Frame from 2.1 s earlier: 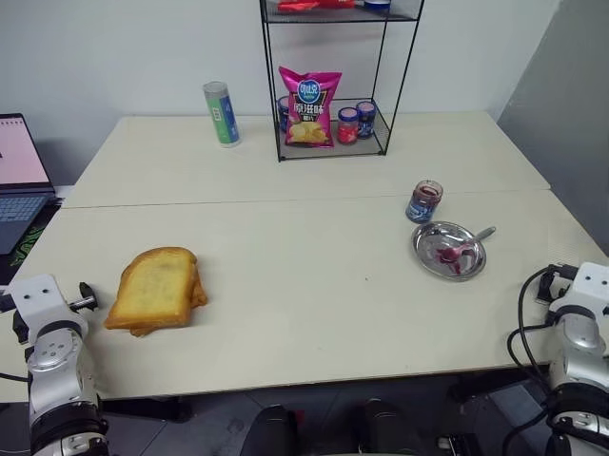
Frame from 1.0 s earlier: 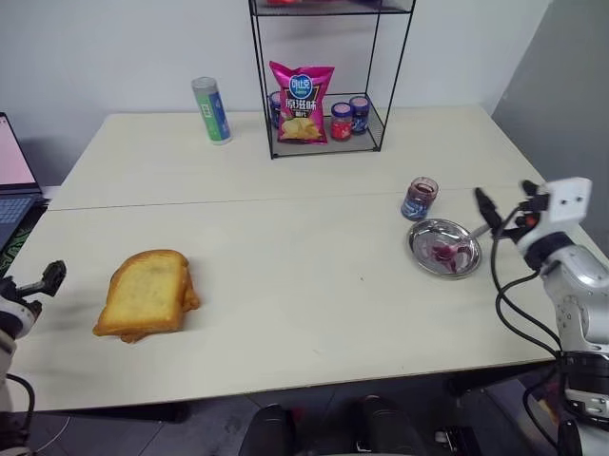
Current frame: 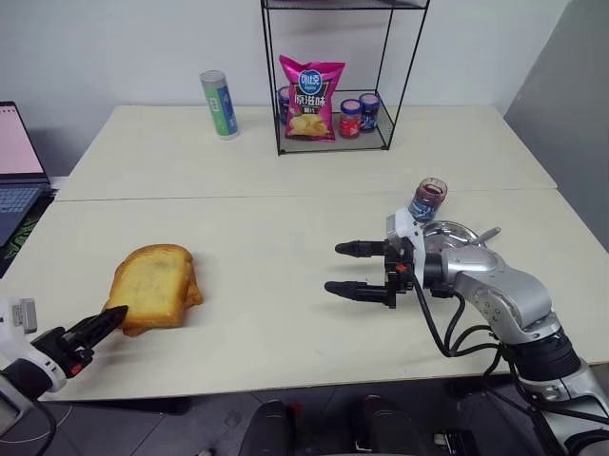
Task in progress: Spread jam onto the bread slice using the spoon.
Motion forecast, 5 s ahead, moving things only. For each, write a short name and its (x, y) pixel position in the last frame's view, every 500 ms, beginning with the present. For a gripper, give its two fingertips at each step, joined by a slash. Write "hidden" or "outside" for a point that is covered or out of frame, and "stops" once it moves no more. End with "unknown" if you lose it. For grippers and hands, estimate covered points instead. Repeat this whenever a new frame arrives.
toasted bread slice: (148, 286) (141, 288) (174, 196) (275, 228) (316, 242) (318, 243) (319, 243) (314, 242) stops
metal spoon: (469, 245) (468, 245) (474, 247) (471, 245) (470, 244) (472, 246) (472, 246) (467, 243) (464, 242) (465, 241) (467, 228)
left gripper: (128, 306)/(123, 313) (116, 312)/(113, 316) (146, 220)/(144, 227) (253, 244)/(251, 250) (285, 255)/(294, 259) (285, 240)/(313, 255) (336, 220)/(357, 260) (379, 233)/(387, 280) (379, 236)/(389, 283) (374, 233)/(386, 279) (367, 221)/(382, 266)
right gripper: (324, 286)/(335, 248) (318, 287)/(328, 249) (328, 269)/(343, 235) (357, 267)/(377, 237) (370, 264)/(392, 236) (407, 241)/(434, 226) (477, 218)/(499, 218) (500, 231)/(502, 224) (479, 225)/(478, 214) (478, 225)/(474, 216) (484, 207)/(482, 198)

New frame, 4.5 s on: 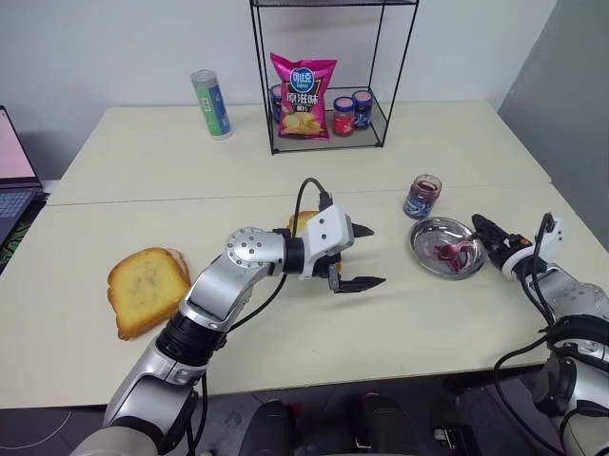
metal spoon: (465, 241) (467, 228) (469, 215) (467, 146) (453, 157) (436, 178) (434, 175) (438, 178) (445, 172) (446, 158) (404, 139)
left gripper: (374, 233)/(386, 279) (367, 221)/(382, 266) (361, 209)/(379, 253) (367, 189)/(394, 227) (365, 187)/(392, 224) (364, 186)/(391, 222) (363, 184)/(390, 221) (362, 184)/(389, 221) (362, 185)/(389, 223) (355, 185)/(382, 223) (311, 210)/(340, 244)
right gripper: (478, 225)/(474, 216) (484, 207)/(482, 198) (490, 190)/(490, 181) (493, 113)/(496, 101) (466, 130)/(469, 118) (441, 151)/(442, 142) (445, 156)/(448, 146) (454, 162)/(457, 153) (465, 151)/(468, 142) (472, 139)/(475, 129) (431, 115)/(434, 105)

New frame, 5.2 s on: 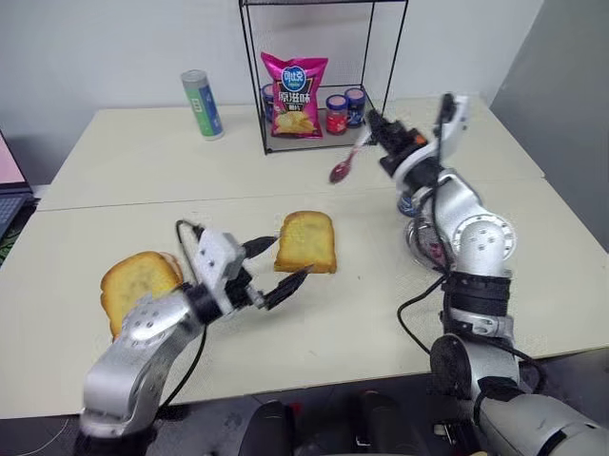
metal spoon: (351, 156) (322, 180) (298, 195) (303, 222) (306, 223) (309, 218) (316, 197) (319, 205) (319, 218) (327, 207) (326, 212)
left gripper: (278, 237)/(313, 266) (261, 253)/(298, 278) (259, 251)/(297, 276) (258, 246)/(296, 272) (260, 242)/(298, 268) (261, 240)/(298, 266) (258, 243)/(296, 269) stops
right gripper: (369, 122)/(370, 111) (317, 148)/(317, 141) (282, 169)/(285, 162) (282, 200)/(286, 195) (284, 200)/(289, 195) (290, 193)/(295, 187) (300, 171)/(305, 164) (316, 178)/(319, 170) (326, 190)/(328, 182) (338, 181)/(340, 173) (337, 188)/(340, 180)

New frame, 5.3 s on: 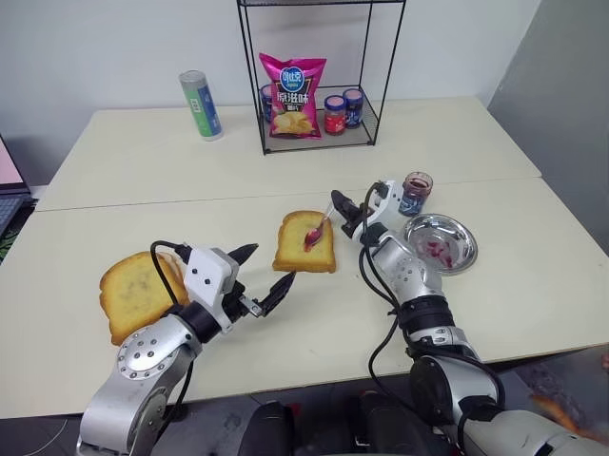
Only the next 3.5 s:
metal spoon: (323, 221) (333, 206) (351, 196) (400, 199) (456, 222) (474, 232) (463, 235) (456, 237)
left gripper: (258, 244)/(296, 271) (260, 243)/(297, 270) (268, 229)/(301, 260) (302, 214)/(327, 253) (362, 223)/(378, 267) (378, 224)/(391, 268) (360, 216)/(373, 258) (329, 201)/(344, 240)
right gripper: (332, 199)/(334, 191) (345, 184)/(347, 175) (366, 169)/(367, 159) (419, 171)/(420, 160) (478, 201)/(482, 191) (507, 205)/(518, 201) (521, 186)/(548, 195) (515, 170)/(556, 174)

